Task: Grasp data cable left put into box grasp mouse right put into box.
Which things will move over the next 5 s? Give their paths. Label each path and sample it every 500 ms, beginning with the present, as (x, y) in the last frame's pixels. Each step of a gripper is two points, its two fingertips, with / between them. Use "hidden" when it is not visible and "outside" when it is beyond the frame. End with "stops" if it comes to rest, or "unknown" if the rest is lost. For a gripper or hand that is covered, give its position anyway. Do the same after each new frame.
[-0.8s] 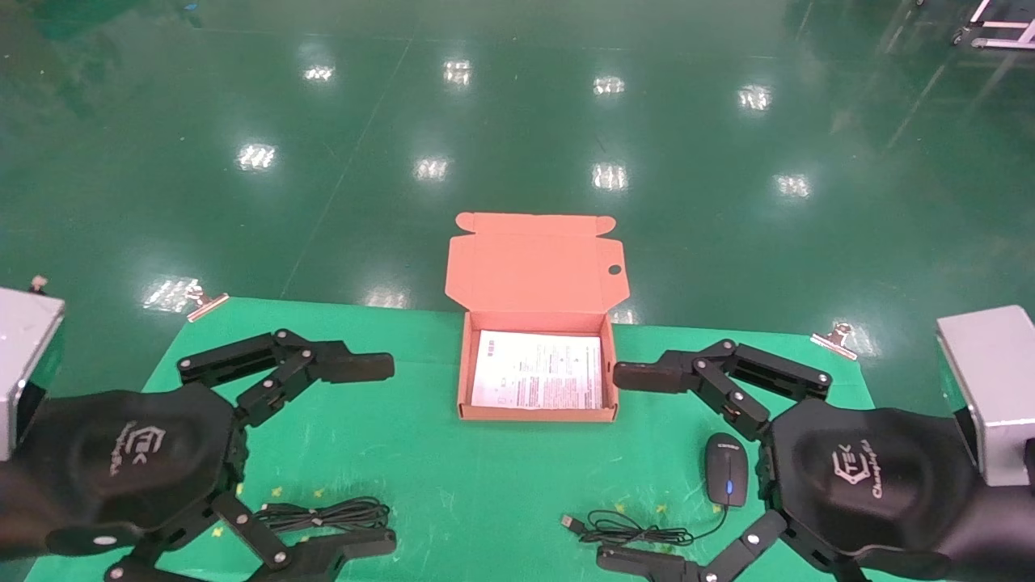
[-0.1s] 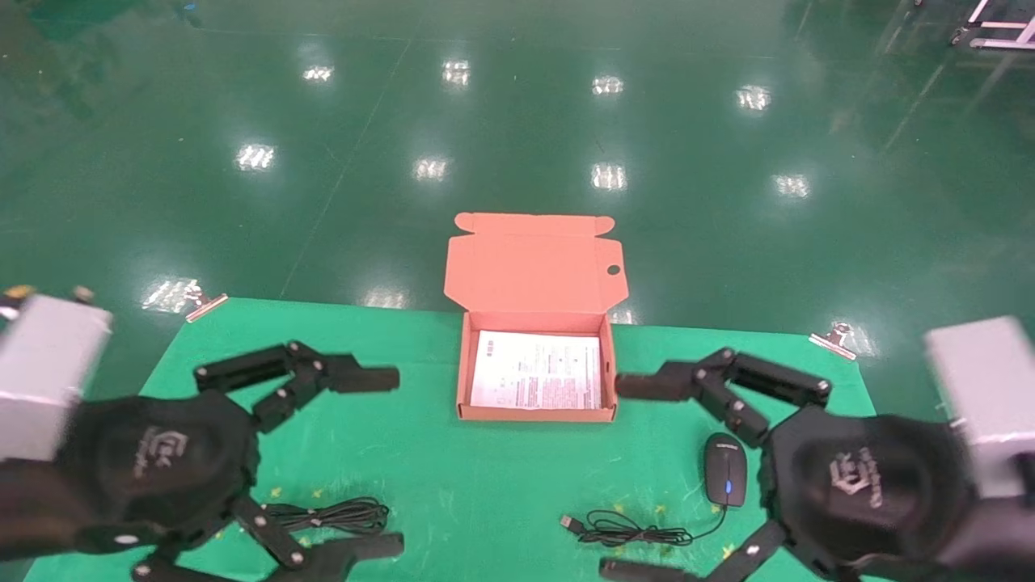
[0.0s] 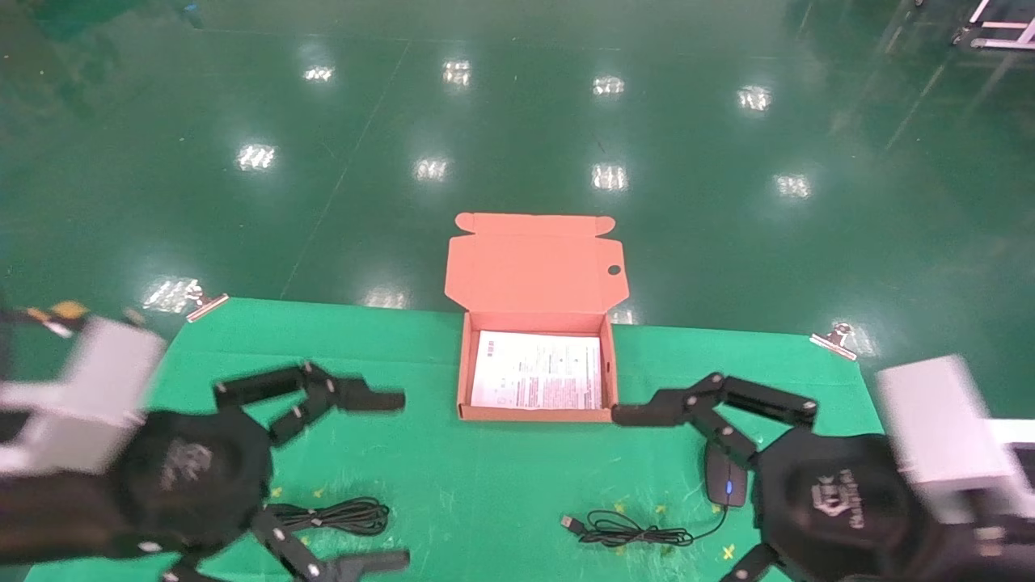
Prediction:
black coiled data cable: (319, 517) (319, 517) (319, 517) (319, 517) (319, 517) (319, 517) (319, 516) (317, 504) (315, 441) (381, 228) (361, 223)
black wired mouse: (726, 469) (726, 469) (726, 469) (726, 469) (726, 469) (726, 469) (726, 469) (726, 469) (724, 443) (605, 253) (579, 269)
robot's left gripper: (396, 551)/(398, 426) (373, 551)/(385, 462) (342, 547)/(360, 473) (323, 550)/(334, 483) (317, 544)/(318, 482) (319, 542)/(318, 483) (321, 534)/(321, 492) (323, 521)/(323, 504) (324, 441)/(324, 434) (370, 252)/(369, 246) (386, 194)/(385, 187)
robot's right gripper: (624, 578)/(624, 448) outside/(666, 511) outside/(698, 522) outside/(683, 528) outside/(668, 517) (685, 580)/(667, 519) (679, 571)/(667, 529) (674, 555)/(670, 541) (687, 443)/(687, 438) (611, 211)/(611, 207) (533, 127)/(534, 122)

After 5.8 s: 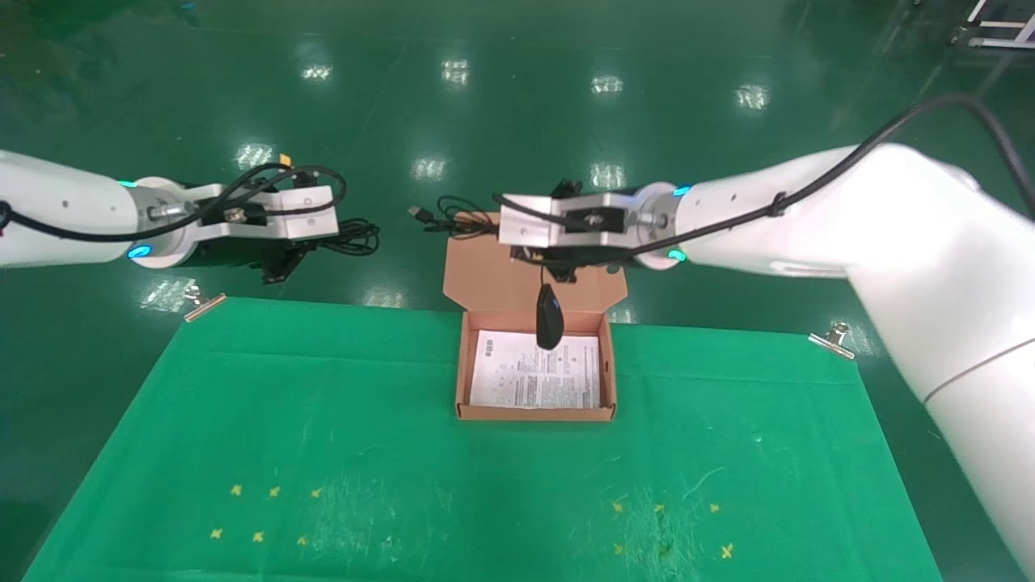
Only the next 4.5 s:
black coiled data cable: (320, 239) (321, 242) (337, 247) (424, 274) (507, 323) (528, 351) (528, 360) stops
black wired mouse: (550, 317) (530, 367) (514, 388) stops
robot's left gripper: (318, 245)/(318, 238) (309, 250)/(308, 244) (318, 253)/(317, 247) (417, 277)/(417, 271) (501, 320)/(501, 315) (530, 353)/(530, 348) (518, 331)/(518, 320) (487, 269)/(483, 237) (482, 338)/(466, 286) (482, 388)/(458, 325)
robot's right gripper: (519, 241)/(519, 237) (513, 315)/(514, 311) (539, 358)/(540, 354) (572, 328)/(577, 314) (649, 301)/(663, 265) (668, 317)/(692, 259) (668, 304)/(696, 239) (679, 245)/(706, 174) (653, 320)/(680, 253) (617, 396)/(643, 325)

